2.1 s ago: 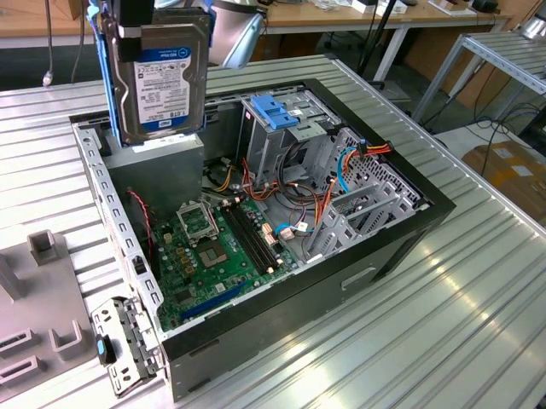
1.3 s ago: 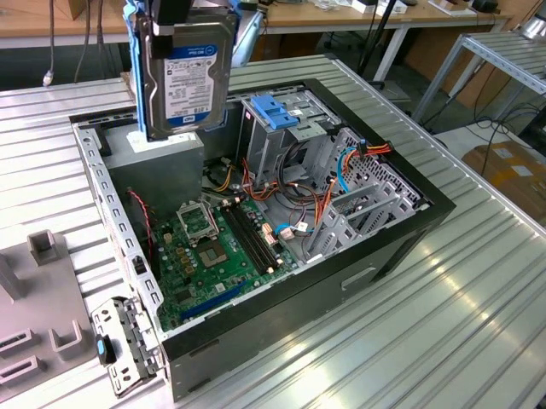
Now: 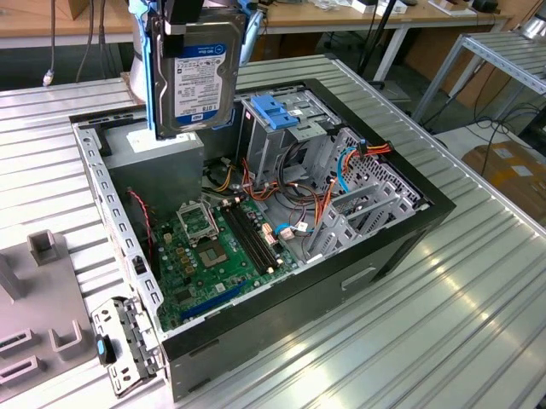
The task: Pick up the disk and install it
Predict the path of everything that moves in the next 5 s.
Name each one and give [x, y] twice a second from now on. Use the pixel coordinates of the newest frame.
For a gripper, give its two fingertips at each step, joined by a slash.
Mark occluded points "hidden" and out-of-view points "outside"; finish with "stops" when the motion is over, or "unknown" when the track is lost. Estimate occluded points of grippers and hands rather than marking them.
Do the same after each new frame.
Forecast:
hard disk in blue caddy: [195, 70] [195, 71] [196, 71] [197, 72] [198, 72] [199, 74] [200, 76] [201, 77] [202, 79] [204, 82] [206, 84]
gripper: [166, 45]/[176, 58] [166, 45]/[176, 58] [166, 45]/[176, 58] [168, 46]/[178, 60] [169, 48]/[179, 62] [170, 50]/[180, 64] [172, 52]/[182, 66] [173, 53]/[183, 67] [174, 55]/[185, 69] [176, 57]/[186, 71] [178, 60]/[189, 75]

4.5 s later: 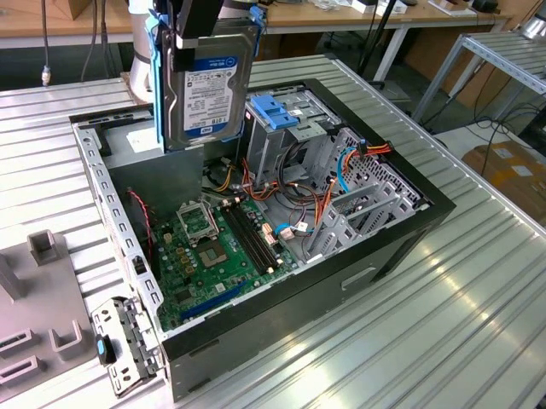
hard disk in blue caddy: [204, 82] [206, 84] [209, 87] [211, 89] [213, 92] [214, 95] [215, 97] [217, 99] stops
gripper: [176, 57]/[186, 71] [178, 60]/[189, 75] [180, 63]/[191, 78] [182, 65]/[193, 80] [185, 69]/[196, 84] [187, 72]/[198, 87] [188, 74]/[200, 90] [189, 75]/[201, 91] stops

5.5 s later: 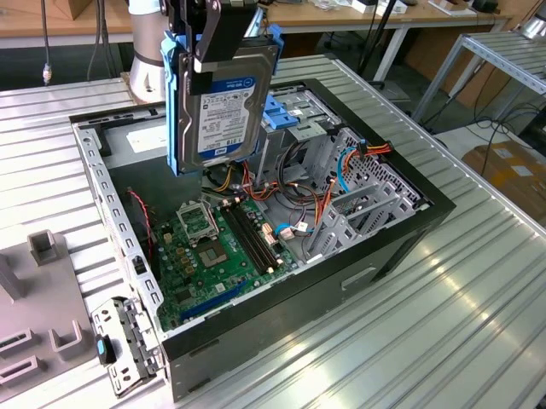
hard disk in blue caddy: [220, 103] [221, 104] [221, 104] [221, 105] [222, 106] [224, 108] [226, 111] [228, 114] [230, 117] [235, 117] [240, 117]
gripper: [192, 78]/[204, 94] [192, 79]/[204, 95] [193, 79]/[205, 96] [193, 80]/[206, 97] [194, 81]/[206, 98] [194, 82]/[207, 98] [195, 82]/[207, 99] [196, 84]/[208, 101] [200, 89]/[212, 106] [207, 92]/[220, 109] [216, 91]/[229, 108]

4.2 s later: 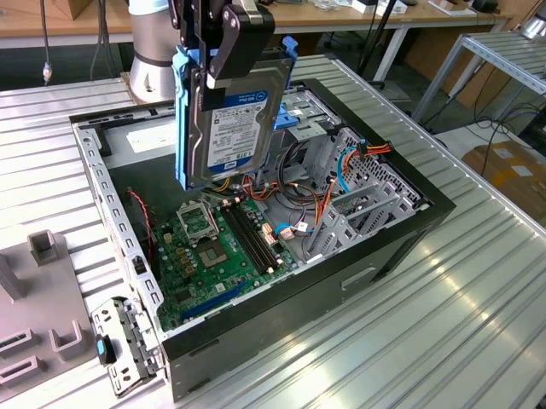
hard disk in blue caddy: [231, 118] [237, 117] [243, 116] [248, 116] [254, 115] [258, 116] [262, 117] [266, 118] [271, 120] [274, 122] [278, 124]
gripper: [202, 91]/[214, 108] [210, 92]/[223, 109] [218, 91]/[231, 107] [224, 90]/[237, 107] [229, 90]/[243, 107] [234, 90]/[247, 107] [239, 91]/[253, 108] [243, 92]/[257, 109] [247, 94]/[261, 111] [251, 97]/[265, 113] [255, 99]/[269, 116]

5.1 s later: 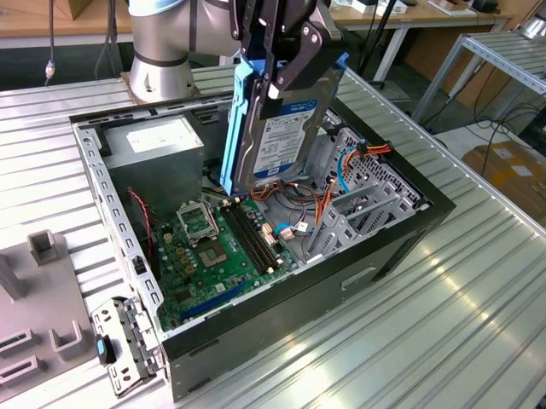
hard disk in blue caddy: [279, 124] [283, 125] [287, 127] [292, 128] [298, 129] [307, 129] [313, 132] [318, 136] [323, 138] [328, 140] [333, 142]
gripper: [256, 100]/[270, 117] [261, 101]/[276, 118] [266, 102]/[281, 119] [271, 103]/[286, 121] [276, 104]/[291, 121] [285, 103]/[301, 120] [293, 107]/[309, 125] [299, 110]/[315, 128] [305, 112]/[321, 130] [310, 113]/[326, 131] [316, 116]/[333, 133]

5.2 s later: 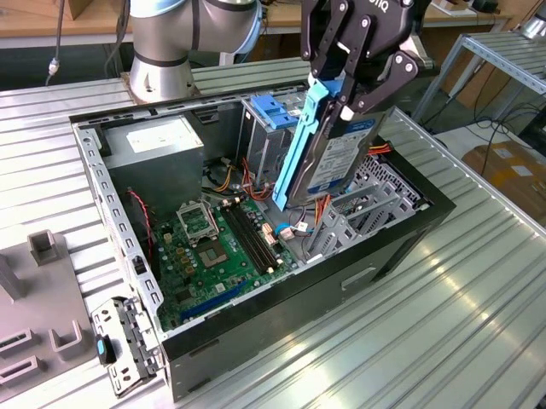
hard disk in blue caddy: [335, 142] [340, 145] [345, 147] [350, 149] [355, 151] [360, 150] [364, 150] stops
gripper: [318, 117]/[335, 134] [325, 119]/[342, 137] [329, 121]/[347, 139] [334, 122]/[351, 140] [339, 124]/[357, 142] [349, 123]/[367, 141] stops

